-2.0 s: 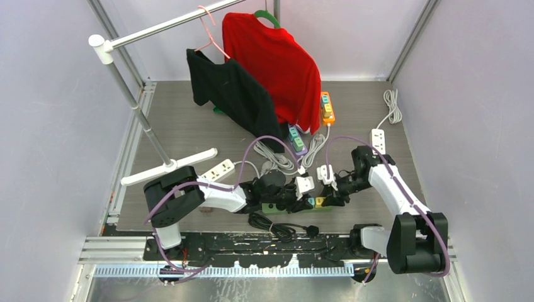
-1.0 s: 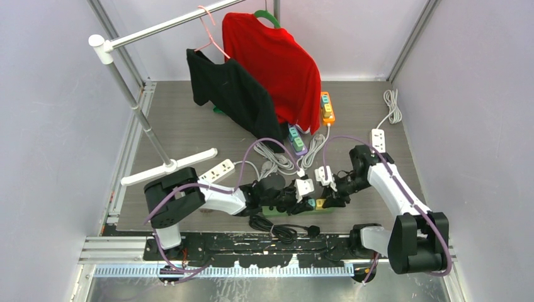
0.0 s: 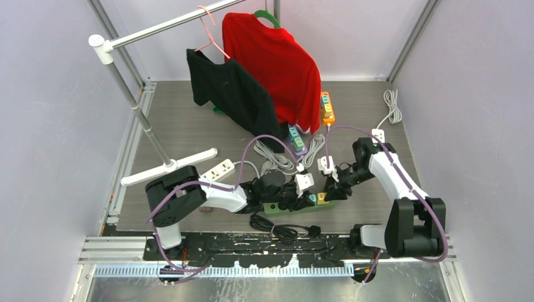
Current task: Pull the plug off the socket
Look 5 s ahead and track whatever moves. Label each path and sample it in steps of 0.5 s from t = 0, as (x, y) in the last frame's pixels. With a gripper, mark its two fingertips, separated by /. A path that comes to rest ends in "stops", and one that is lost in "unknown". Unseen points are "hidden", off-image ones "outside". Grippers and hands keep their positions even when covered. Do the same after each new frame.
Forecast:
yellow plug: (322, 199) (322, 200) (322, 203) (321, 204) (322, 203) (323, 201) (324, 196) (322, 207) (331, 185) (330, 180) (327, 168)
robot's left gripper: (311, 199)/(313, 205) (312, 201)/(314, 207) (312, 202)/(314, 208) (312, 201)/(313, 207) (312, 201)/(313, 207) (310, 201)/(312, 207) (312, 200)/(313, 206) (311, 200)/(313, 205) (310, 198)/(313, 205) (293, 193)/(301, 207) (286, 172)/(302, 187)
robot's right gripper: (324, 199)/(323, 192) (324, 207)/(322, 200) (322, 214)/(319, 197) (320, 207)/(318, 200) (323, 211)/(320, 198) (324, 205)/(323, 198) (322, 205)/(321, 197) (326, 208)/(324, 200) (328, 189)/(328, 182) (329, 183)/(331, 178) (327, 169)/(329, 168)

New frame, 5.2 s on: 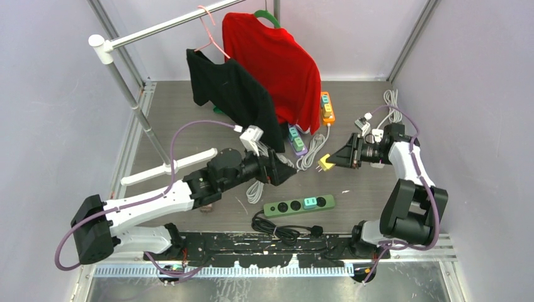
yellow plug: (325, 163) (320, 168) (318, 169) (318, 170) (317, 170) (316, 171) (316, 172) (315, 173) (295, 189) hidden hidden
robot's left gripper: (279, 164)/(296, 170) (292, 168)/(311, 170) (300, 176)/(317, 185) (304, 170)/(317, 177) (305, 172)/(316, 178) (303, 172)/(316, 180) (304, 172)/(316, 178) (305, 175)/(314, 180) (283, 192)/(292, 198) (257, 195)/(267, 201) (224, 190)/(235, 192)
robot's right gripper: (326, 160)/(328, 162) (318, 165)/(319, 170) (315, 165)/(316, 169) (314, 165)/(315, 169) (313, 166)/(314, 170) (312, 167)/(313, 171) (310, 169)/(311, 173) (310, 167)/(311, 176) (319, 164)/(320, 172) stops

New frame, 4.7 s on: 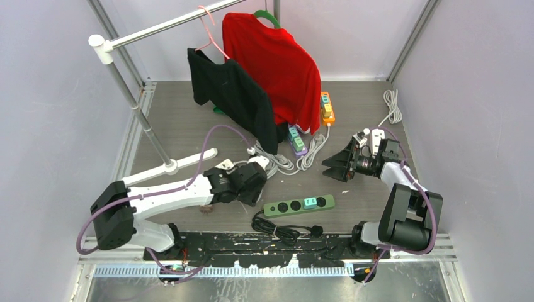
robot's left gripper: (245, 192)/(255, 197) (218, 193)/(228, 193) (215, 194)/(226, 194) (215, 193)/(226, 194) (215, 185)/(231, 186) (232, 174)/(249, 176) (255, 176)/(268, 181) (280, 194)/(290, 217) (278, 193)/(287, 217) (279, 195)/(286, 216) (287, 198)/(292, 216)
robot's right gripper: (322, 162)/(323, 171) (323, 162)/(323, 171) (323, 162)/(323, 172) (323, 163)/(323, 172) (323, 163)/(324, 173) (326, 160)/(328, 166) (329, 173)/(332, 168) (323, 192)/(331, 173) (320, 214)/(313, 189) (309, 208)/(306, 191) (309, 208)/(307, 197)

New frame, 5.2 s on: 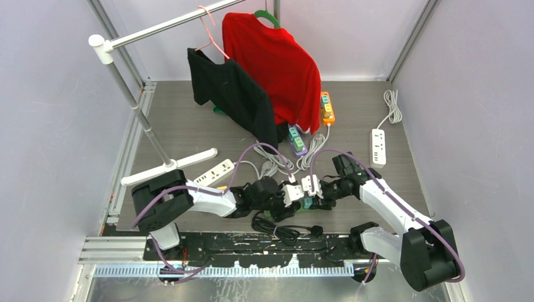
green power strip: (299, 206) (299, 206) (299, 206) (301, 206) (301, 205) (302, 206) (305, 206) (307, 203) (305, 202) (303, 193) (303, 183)
teal plug: (310, 202) (310, 202) (310, 202) (311, 203) (311, 201) (312, 202) (315, 203) (317, 198) (318, 192) (327, 175) (337, 159)
robot's left gripper: (291, 201)/(294, 214) (291, 202)/(295, 216) (293, 203)/(296, 214) (294, 201)/(297, 212) (295, 202)/(298, 213) (296, 202)/(299, 213) (296, 203)/(300, 214) (300, 201)/(303, 212) (299, 203)/(302, 213) (290, 193)/(296, 201) (295, 182)/(305, 190)
robot's right gripper: (309, 208)/(308, 199) (309, 208)/(308, 200) (310, 208)/(308, 200) (312, 204)/(311, 196) (311, 208)/(309, 200) (314, 207)/(313, 199) (312, 207)/(311, 199) (319, 205)/(316, 197) (311, 201)/(308, 193) (326, 184)/(328, 179) (340, 157)/(345, 156)

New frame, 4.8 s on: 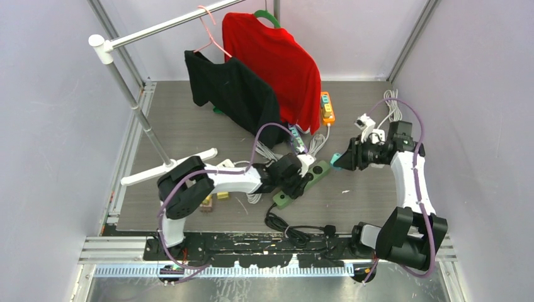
teal plug: (336, 160) (338, 158) (333, 159) (321, 166) (312, 173) (311, 175) (308, 173) hidden hidden (284, 180) hidden
robot's left gripper: (293, 185)/(301, 192) (289, 181)/(303, 193) (272, 172)/(291, 187) (259, 173)/(278, 174) (291, 180)/(303, 177) (294, 188)/(312, 189) (299, 181)/(317, 185) (299, 177)/(315, 181) (302, 179)/(311, 181) (275, 186)/(284, 188) (242, 186)/(251, 186)
robot's right gripper: (335, 163)/(339, 161) (336, 159)/(340, 160) (332, 158)/(333, 161) (326, 160)/(327, 165) (308, 172)/(310, 177) (306, 174)/(308, 178) (305, 174)/(307, 179) (305, 175)/(306, 179) (304, 176)/(306, 181) (306, 174)/(310, 183) (313, 169)/(316, 179)

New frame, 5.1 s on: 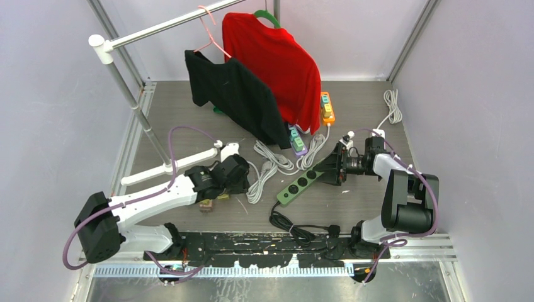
green power strip: (305, 181) (305, 181) (305, 181) (305, 181) (305, 181) (305, 181) (305, 181) (305, 181) (305, 181) (307, 181) (325, 181)
robot's left gripper: (237, 185)/(247, 185) (219, 189)/(229, 189) (216, 192)/(226, 192) (217, 193)/(227, 193) (213, 192)/(230, 191) (230, 172)/(250, 172) (230, 170)/(249, 172) (230, 172)/(250, 173) (228, 174)/(247, 174) stops
robot's right gripper: (313, 169)/(316, 179) (313, 169)/(316, 179) (314, 168)/(317, 178) (314, 168)/(317, 178) (314, 168)/(317, 178) (318, 161)/(321, 169) (314, 168)/(320, 158) (311, 192)/(300, 171) (303, 200)/(289, 183) (299, 200)/(288, 186) (299, 198)/(292, 186)

